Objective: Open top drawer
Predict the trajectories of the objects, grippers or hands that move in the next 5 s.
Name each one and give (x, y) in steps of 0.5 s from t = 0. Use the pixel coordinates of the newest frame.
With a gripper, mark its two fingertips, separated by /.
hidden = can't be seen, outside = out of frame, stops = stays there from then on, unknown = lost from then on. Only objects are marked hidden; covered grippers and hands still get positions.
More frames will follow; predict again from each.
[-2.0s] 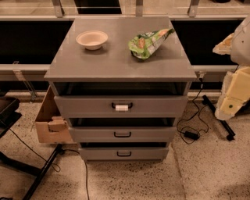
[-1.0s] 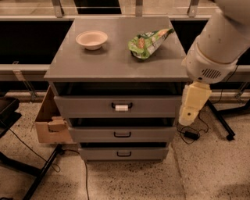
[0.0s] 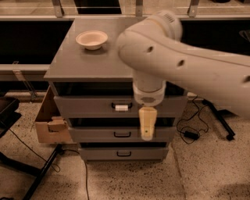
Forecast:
gray drawer with white-taped handle: (121, 101) (121, 101) (121, 101) (121, 101) (121, 101) (121, 101) (121, 101) (121, 101) (121, 103) (121, 108) (121, 107)
robot gripper with yellow fingers: (147, 138)/(146, 87) (138, 139)/(137, 91) (134, 138)/(132, 94) (128, 137)/(126, 95) (125, 137)/(122, 98) (122, 137)/(120, 99) (119, 137)/(120, 99) (119, 135)/(120, 102) (122, 127)/(122, 107) (125, 121)/(125, 117) (125, 121)/(124, 117)

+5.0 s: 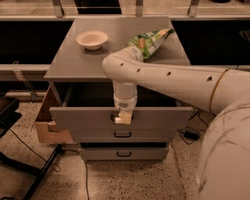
gray drawer with white-taped handle: (121, 107) (121, 108) (121, 109) (121, 111) (121, 113) (121, 114) (121, 115) stops
robot gripper with yellow fingers: (125, 121)/(124, 117) (125, 122)/(124, 118) (125, 123)/(124, 119) (125, 127)/(125, 124) (127, 130)/(126, 127) (128, 133)/(127, 129) (129, 136)/(128, 132) (129, 136)/(129, 133) (131, 137)/(130, 134) (140, 166)/(139, 163) (143, 166)/(142, 163)

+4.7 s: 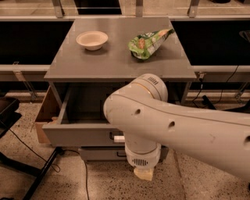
gray drawer with white-taped handle: (121, 117) (121, 117) (121, 117) (121, 117) (121, 117) (121, 117) (121, 117) (121, 121) (121, 127) (121, 132) (121, 137)
robot gripper with yellow fingers: (143, 176)/(142, 173) (143, 161)/(142, 157) (143, 145)/(143, 142) (144, 128)/(143, 125) (143, 117)/(142, 114) (143, 115)/(143, 112) (148, 125)/(147, 122) (150, 129)/(149, 126) (153, 137)/(152, 133) (157, 148)/(156, 145) (161, 155)/(160, 152)

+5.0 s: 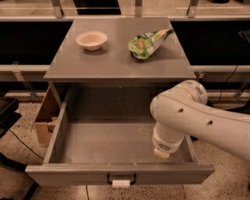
gray drawer with white-taped handle: (121, 137) (121, 138) (121, 138) (121, 145) (121, 147) stops
robot gripper with yellow fingers: (161, 155)/(160, 152) (161, 155)/(160, 152) (157, 163)/(159, 145) (154, 174)/(161, 136) (155, 165)/(160, 134) (161, 143)/(162, 128) (177, 115)/(176, 105) (194, 93)/(193, 84) (202, 85)/(201, 77) (205, 83)/(207, 68) (197, 90)/(209, 56)

